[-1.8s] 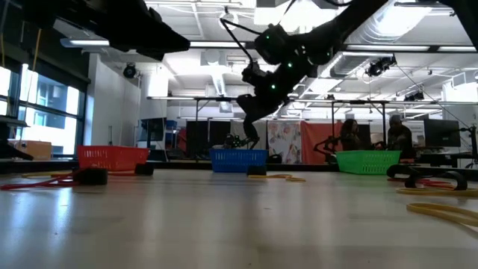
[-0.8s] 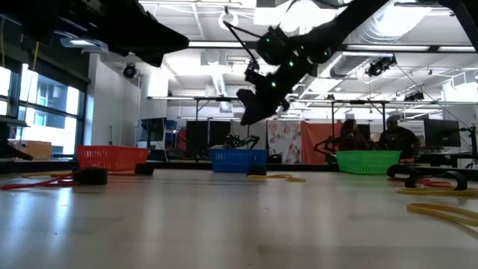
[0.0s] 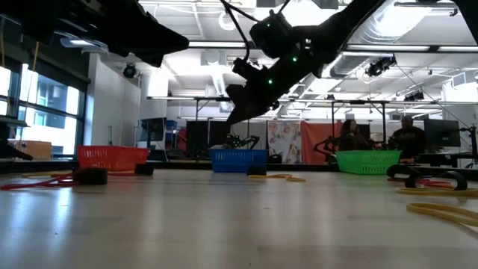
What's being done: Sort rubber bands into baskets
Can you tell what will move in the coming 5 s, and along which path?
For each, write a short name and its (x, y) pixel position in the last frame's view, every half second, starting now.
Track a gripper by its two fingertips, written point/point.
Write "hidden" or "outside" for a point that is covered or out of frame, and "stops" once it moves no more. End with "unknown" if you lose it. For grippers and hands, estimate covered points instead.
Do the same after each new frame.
wide black rubber band: (403, 172) (403, 172) (403, 172) (403, 172) (403, 172) (388, 159) (374, 145) (359, 132) (313, 109) (266, 86) (242, 84)
robot's left gripper: (187, 43)/(187, 43) (187, 44)/(187, 44) (187, 44)/(187, 44) (188, 61)/(188, 61) (188, 61)/(188, 61) (191, 66)/(191, 66) (173, 81)/(173, 81) (171, 82)/(171, 82) (171, 75)/(171, 75) stops
robot's right gripper: (228, 122)/(228, 122) (220, 89)/(220, 89) (247, 100)/(247, 100) (339, 111)/(340, 111) (391, 150)/(404, 147) (398, 173)/(412, 170) (396, 168)/(396, 168) (355, 134)/(356, 134) (275, 100)/(275, 100) (252, 92)/(252, 92) (236, 72)/(236, 72)

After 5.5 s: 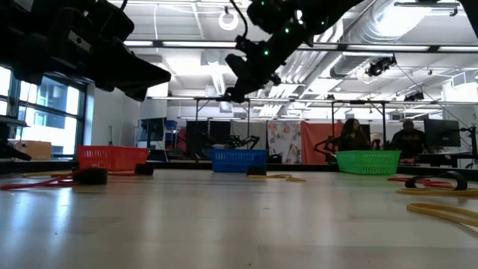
wide black rubber band: (234, 95) (240, 118) (243, 132) hidden hidden hidden hidden hidden hidden hidden hidden
thin red rubber band: (417, 181) (417, 181) (417, 181) (417, 181) (417, 181) (417, 181) (417, 181) (417, 181) (417, 181) (414, 179) (399, 168)
robot's right gripper: (234, 98)/(234, 98) (240, 129)/(240, 129) (245, 135)/(246, 135) (248, 144)/(250, 145) (254, 131)/(254, 131) (264, 122)/(264, 122) (328, 111)/(328, 111) (413, 148)/(418, 147) (400, 165)/(407, 163) (407, 183)/(414, 183) (408, 185)/(410, 185)

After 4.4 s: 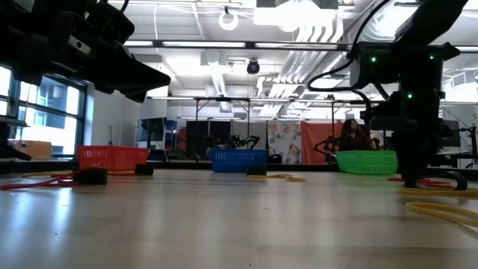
thin red rubber band: (417, 181) (402, 170) (387, 160) (363, 142) (359, 132) (357, 131) (358, 146) (361, 150) hidden hidden hidden
robot's left gripper: (169, 81)/(169, 81) (169, 81)/(169, 81) (169, 81)/(169, 81) (169, 81)/(169, 81) (169, 81)/(169, 81) (169, 81)/(169, 81) (169, 81)/(169, 81) (169, 81)/(169, 81) (169, 81)/(169, 81) (173, 71)/(173, 71) (152, 51)/(152, 51)
robot's right gripper: (407, 181)/(414, 181) (408, 185)/(412, 184) (391, 170)/(391, 170) (358, 122)/(358, 122) (347, 86)/(347, 86) (358, 110)/(358, 110) (365, 139)/(365, 139) (369, 148)/(369, 148) (365, 148)/(373, 147) (336, 123)/(337, 123) (297, 93)/(297, 93)

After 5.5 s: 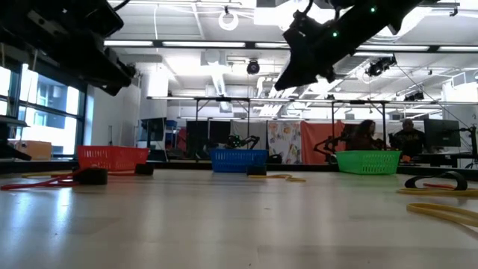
thin yellow rubber band: (49, 175) (49, 175) (49, 175) (49, 175) (49, 175) (56, 171) (89, 151) (113, 131) (120, 123) (115, 138) (112, 145)
robot's left gripper: (128, 83)/(128, 83) (73, 132)/(73, 132) (52, 153)/(51, 153) (44, 168)/(43, 172) (43, 174)/(42, 177) (47, 171)/(47, 171) (89, 132)/(89, 132) (126, 95)/(126, 95) (124, 91)/(124, 91) (119, 115)/(119, 115) (117, 135)/(117, 135)
robot's right gripper: (275, 89)/(275, 89) (261, 105)/(261, 105) stops

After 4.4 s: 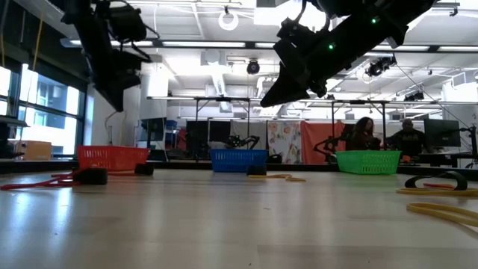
thin yellow rubber band: (115, 136) (113, 144) (111, 150) hidden hidden hidden hidden hidden hidden hidden hidden
wide black rubber band: (144, 170) (144, 170) (144, 170) (144, 170) (144, 170) (144, 170) (144, 170) (145, 169) (146, 167) (156, 162) (183, 154)
robot's left gripper: (120, 110)/(120, 110) (118, 130)/(118, 130) (115, 147)/(116, 147) (114, 137)/(118, 139) (136, 109)/(139, 110) (147, 97)/(144, 95) (145, 135)/(139, 135) (150, 157)/(142, 159) (147, 172)/(139, 175) (155, 165)/(155, 165) (209, 126)/(209, 126)
robot's right gripper: (262, 105)/(262, 105) (262, 105)/(262, 105) (261, 104)/(261, 104) (260, 109)/(260, 109) (248, 89)/(248, 89) (239, 104)/(239, 104) (241, 97)/(241, 97) stops

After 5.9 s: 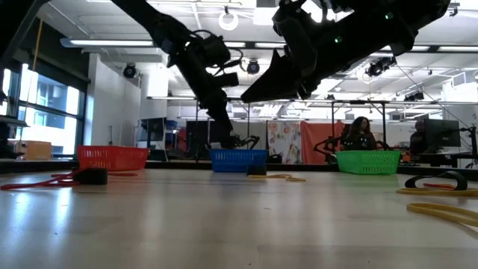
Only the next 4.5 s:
robot's left gripper: (230, 128)/(231, 129) (233, 98)/(233, 98) (213, 81)/(213, 81) (187, 53)/(187, 53) (181, 25)/(181, 25) (195, 38)/(195, 38) (218, 11)/(218, 11) (209, 5)/(209, 5) (180, 29)/(180, 29) (171, 37)/(171, 37)
robot's right gripper: (243, 100)/(243, 100) (244, 105)/(244, 105) (228, 98)/(228, 98) (213, 88)/(213, 88) (212, 82)/(212, 82) (251, 104)/(251, 104) (272, 124)/(272, 124) (277, 133)/(277, 133) (279, 145)/(283, 145) (282, 166)/(290, 166)

